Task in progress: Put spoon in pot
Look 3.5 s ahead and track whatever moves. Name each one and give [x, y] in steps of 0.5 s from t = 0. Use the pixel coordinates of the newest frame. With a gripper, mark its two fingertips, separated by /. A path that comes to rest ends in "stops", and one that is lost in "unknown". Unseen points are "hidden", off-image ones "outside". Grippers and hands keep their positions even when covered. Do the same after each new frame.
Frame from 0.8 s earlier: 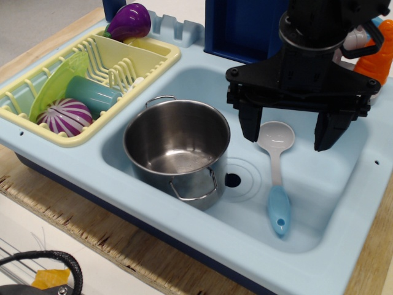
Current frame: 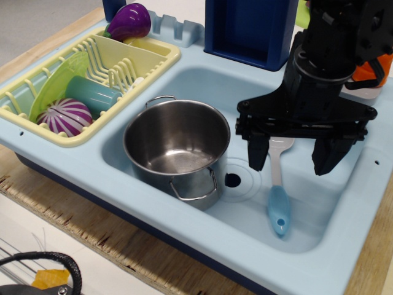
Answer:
grey spoon with blue handle: [278, 176] [278, 176] [278, 176] [283, 177] [280, 167] [269, 136] [257, 91] [197, 98]
black robot gripper: [258, 170]/[319, 174] [255, 191]/[313, 187] [253, 212]/[308, 200] [271, 209]/[307, 200] [276, 195]/[302, 191] [261, 161]/[289, 162] [246, 122]/[278, 124] [185, 129]/[218, 132]

